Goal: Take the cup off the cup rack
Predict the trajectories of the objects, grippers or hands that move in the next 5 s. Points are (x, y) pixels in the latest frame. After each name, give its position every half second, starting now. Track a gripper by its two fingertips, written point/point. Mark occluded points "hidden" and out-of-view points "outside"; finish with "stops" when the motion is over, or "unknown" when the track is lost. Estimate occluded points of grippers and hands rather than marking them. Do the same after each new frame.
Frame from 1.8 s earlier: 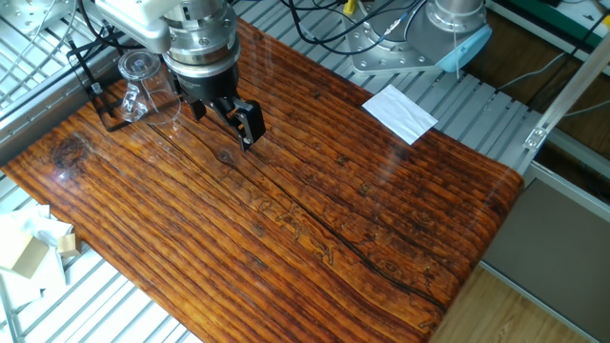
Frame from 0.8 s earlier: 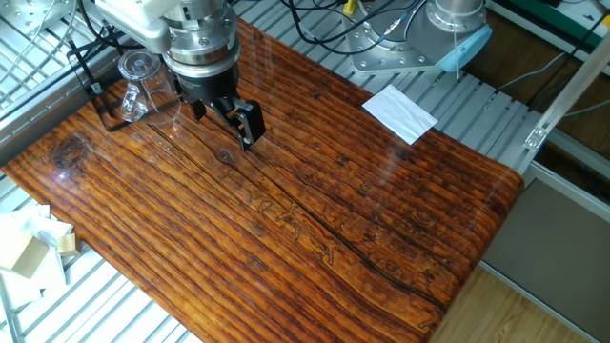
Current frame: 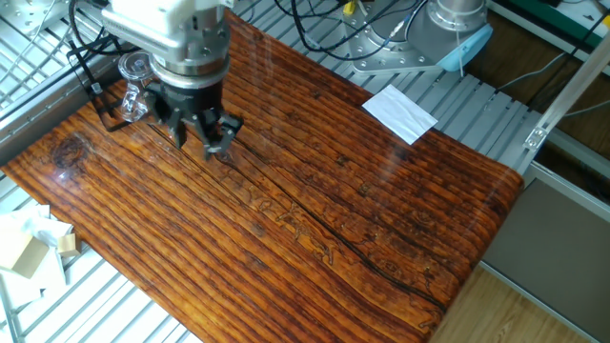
gripper: (206, 150)/(181, 139) (178, 150)/(173, 148) (167, 134)/(161, 132) (177, 104)/(172, 103) (190, 92)/(185, 91) (191, 90)/(185, 89) (189, 89)/(184, 88) (192, 83)/(187, 83) (191, 85)/(185, 84) (172, 80)/(166, 79) (155, 88)/(147, 87)

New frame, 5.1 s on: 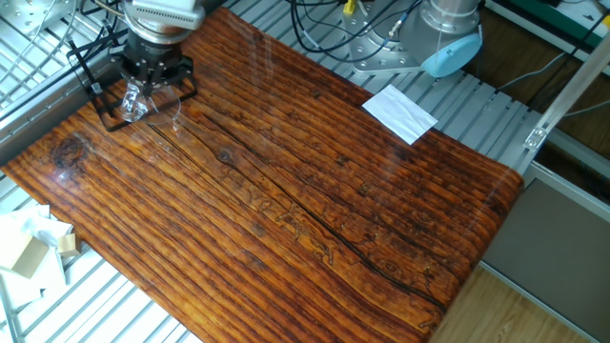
gripper: (153, 90)/(141, 88) (152, 96)/(128, 93) (159, 101)/(129, 98) (180, 102)/(134, 100) (195, 104)/(143, 104) (184, 108)/(142, 107) (163, 99)/(158, 99) (151, 93)/(146, 92) (132, 94)/(126, 93) (138, 99)/(112, 96) (147, 102)/(106, 100)

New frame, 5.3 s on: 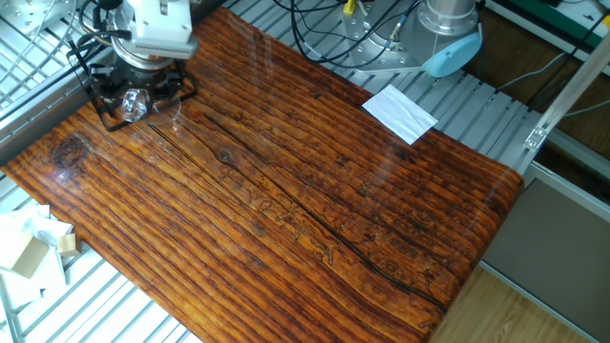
gripper: (154, 104)/(107, 102) (152, 103)/(105, 102) (150, 102)/(105, 101) (152, 102)/(110, 101) (150, 102)/(109, 101) (148, 105)/(109, 104) (145, 105)/(107, 104) (144, 105)/(107, 105) (141, 105)/(110, 105) (139, 105)/(112, 104) (135, 105)/(117, 104)

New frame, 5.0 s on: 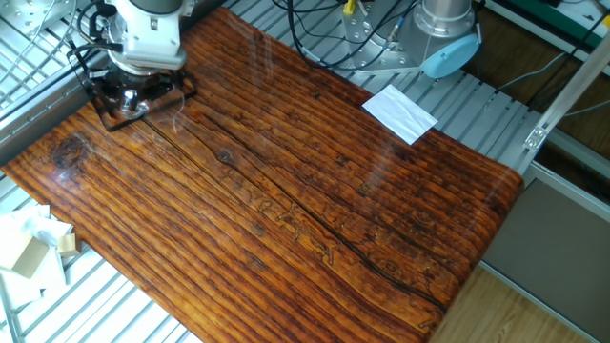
gripper: (135, 105)/(117, 104) (133, 105)/(120, 104) (133, 105)/(120, 104) (134, 103)/(121, 101) (135, 101)/(122, 100) (135, 99)/(122, 98) (124, 94)/(110, 92) (123, 94)/(109, 93) (125, 98)/(112, 96) (129, 103)/(115, 101) (132, 110)/(119, 108)

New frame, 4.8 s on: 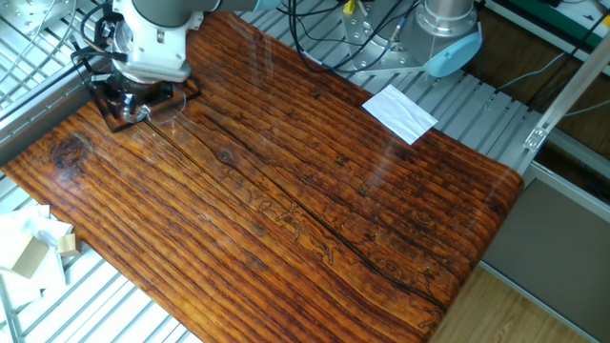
gripper: (133, 109)/(119, 107) (134, 113)/(118, 112) (145, 121)/(119, 119) (148, 123)/(121, 121) (162, 126)/(137, 125) (168, 123)/(144, 123) (169, 116)/(146, 117) (169, 110)/(146, 111) (168, 109)/(147, 111) stops

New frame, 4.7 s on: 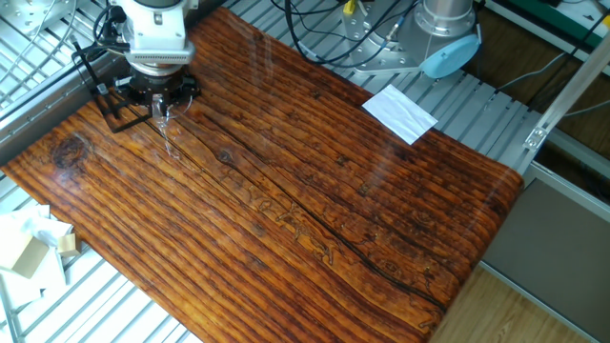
clear glass cup: (160, 89) (160, 85) (157, 79) (153, 67) (151, 59) (152, 60) (151, 59) (154, 57) (158, 62) (160, 66) (157, 68)
gripper: (164, 110)/(151, 111) (163, 108)/(150, 108) (161, 103)/(148, 104) (155, 89)/(141, 89) (153, 77)/(140, 77) (154, 81)/(140, 81) (153, 78)/(139, 78) (153, 74)/(139, 73) (157, 77)/(143, 76) (161, 85)/(146, 84) (159, 85)/(144, 85)

